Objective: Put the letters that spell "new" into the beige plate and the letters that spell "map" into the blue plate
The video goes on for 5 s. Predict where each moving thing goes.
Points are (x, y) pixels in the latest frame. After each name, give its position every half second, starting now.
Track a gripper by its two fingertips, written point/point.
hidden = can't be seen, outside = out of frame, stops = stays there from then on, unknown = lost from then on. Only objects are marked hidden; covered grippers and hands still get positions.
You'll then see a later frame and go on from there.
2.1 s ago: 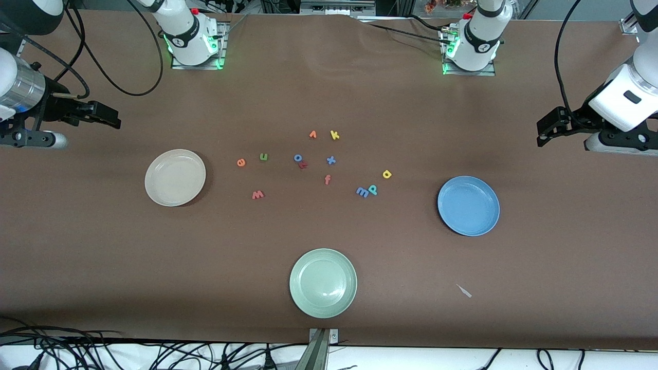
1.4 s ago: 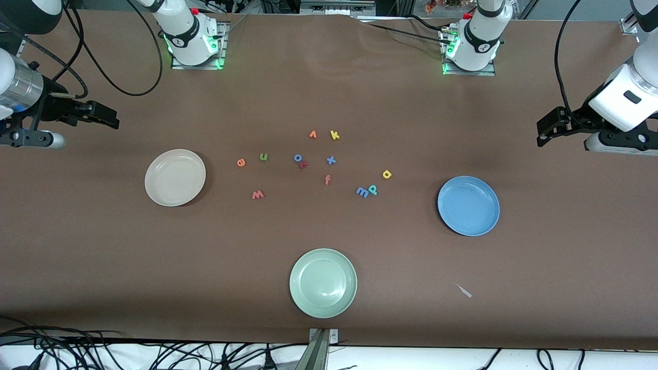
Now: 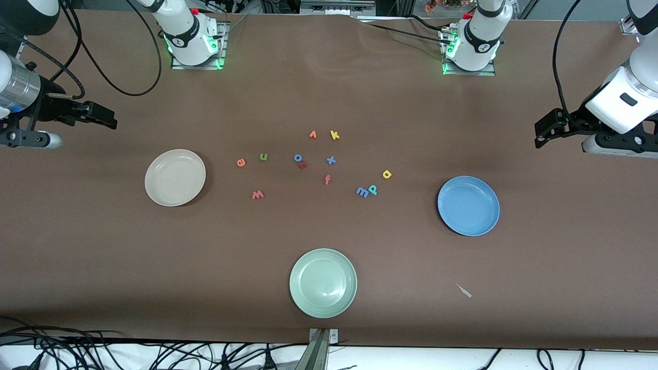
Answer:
robot's left gripper: (537, 144)/(580, 148) (537, 144)/(580, 148) (537, 144)/(580, 148) (537, 145)/(580, 148) (537, 145)/(580, 148) (537, 145)/(580, 148) (537, 145)/(580, 148) (537, 145)/(580, 148) (522, 142)/(564, 147) (518, 137)/(560, 143) (476, 156)/(514, 165)

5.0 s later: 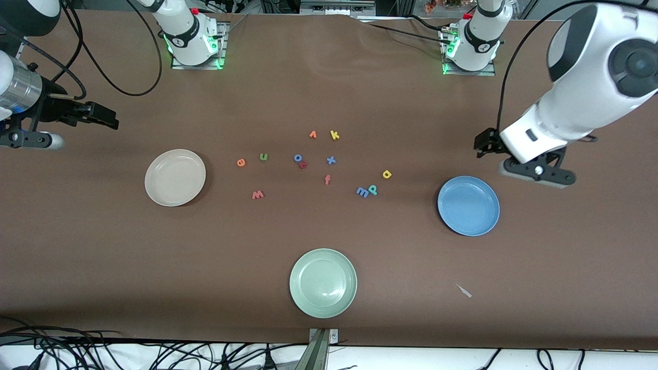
yellow letter a: (387, 174) (387, 174) (387, 174) hidden hidden hidden hidden hidden hidden hidden (454, 206)
robot's left gripper: (480, 154)/(518, 162) (426, 162)/(458, 174) (395, 171)/(423, 183) (376, 165)/(400, 176) (376, 168)/(395, 178) (384, 172)/(391, 176) (424, 183)/(431, 188) (456, 193)/(462, 198) (447, 191)/(467, 207) (415, 193)/(439, 211) (369, 188)/(393, 201)
robot's right gripper: (79, 123)/(116, 126) (103, 127)/(140, 127) (172, 144)/(206, 141) (208, 164)/(239, 162) (226, 182)/(254, 179) (241, 190)/(267, 187) (243, 193)/(269, 190) (246, 194)/(270, 191) (252, 194)/(271, 192) stops

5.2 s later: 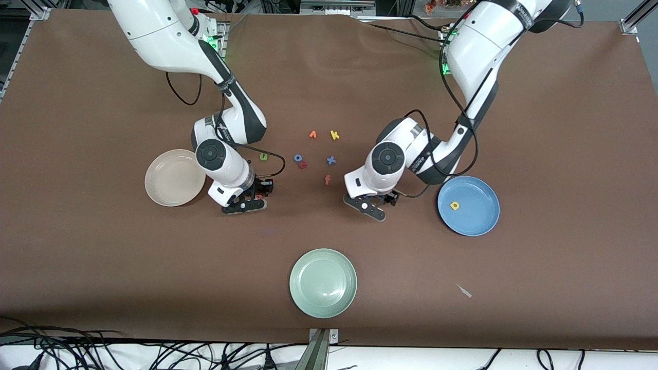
red letter w: (257, 194) hidden hidden hidden hidden (189, 171) stops
robot's left gripper: (360, 187)/(384, 200) (348, 184)/(370, 196) (350, 185)/(371, 196) (356, 189)/(367, 196) (361, 195)/(372, 200) (425, 199)/(436, 206) (464, 195)/(474, 201) (457, 192)/(479, 207) (417, 186)/(446, 192) (373, 188)/(398, 179) (358, 197)/(378, 182)
robot's right gripper: (254, 196)/(266, 194) (255, 196)/(266, 194) (244, 193)/(254, 191) (199, 178)/(209, 174) (176, 172)/(192, 168) (183, 170)/(210, 168) (212, 163)/(237, 166) (225, 160)/(249, 164) (229, 160)/(251, 163) (232, 162)/(249, 164) (235, 163)/(247, 164)

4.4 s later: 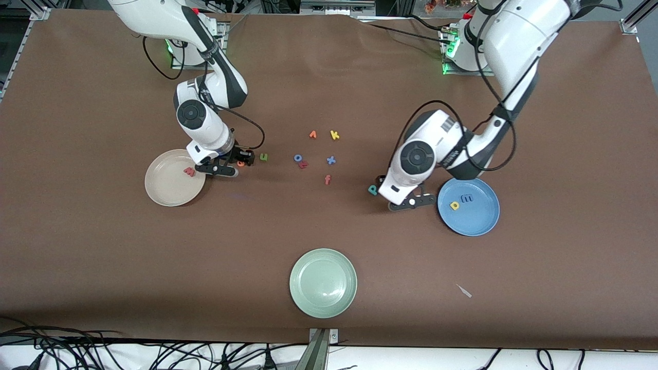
orange letter e: (241, 162) (241, 162) (239, 163) (231, 166) (217, 170) (196, 176) (196, 179) hidden (196, 179) stops
teal letter p: (372, 189) hidden hidden hidden hidden hidden hidden hidden hidden (455, 193) (455, 193)
robot's left gripper: (386, 183)/(414, 178) (358, 198)/(378, 183) (360, 195)/(378, 181) (365, 195)/(378, 184) (371, 190)/(378, 185) (409, 187)/(417, 184) (453, 190)/(462, 189) (448, 189)/(465, 188) (442, 195)/(472, 194) (457, 181)/(493, 180) (516, 174)/(556, 179)
robot's right gripper: (231, 161)/(249, 164) (234, 163)/(247, 164) (238, 163)/(246, 164) (238, 163)/(246, 164) (208, 169)/(217, 169) (186, 173)/(195, 173) (182, 173)/(207, 171) (215, 164)/(241, 166) (238, 158)/(262, 162) (246, 153)/(270, 158) (251, 151)/(274, 156)

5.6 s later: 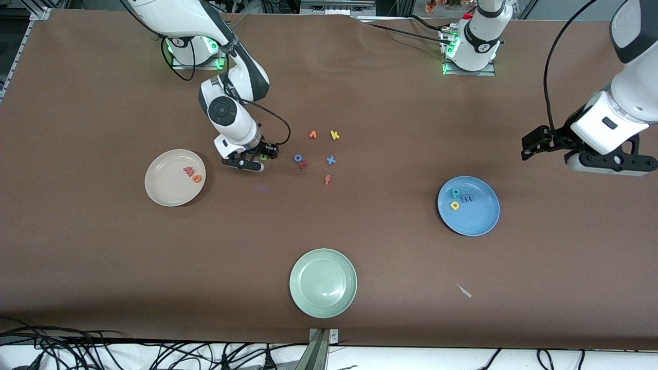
green letter n: (263, 157) (263, 157) (258, 159) (232, 165) (207, 170) (183, 176) (173, 178) hidden hidden hidden (173, 178)
robot's left gripper: (524, 155)/(563, 159) (525, 139)/(564, 142) (529, 140)/(569, 142) (532, 137)/(572, 140) (536, 136)/(577, 138) (540, 136)/(580, 138) (537, 136)/(577, 138) (534, 135)/(575, 138) stops
robot's right gripper: (256, 154)/(272, 157) (260, 155)/(269, 157) (260, 156)/(267, 157) (226, 163)/(233, 163) (179, 168)/(187, 167) (158, 172)/(179, 169) (159, 169)/(189, 164) (156, 156)/(188, 151) (123, 145)/(159, 140) (78, 125)/(117, 123) (82, 128)/(120, 126)

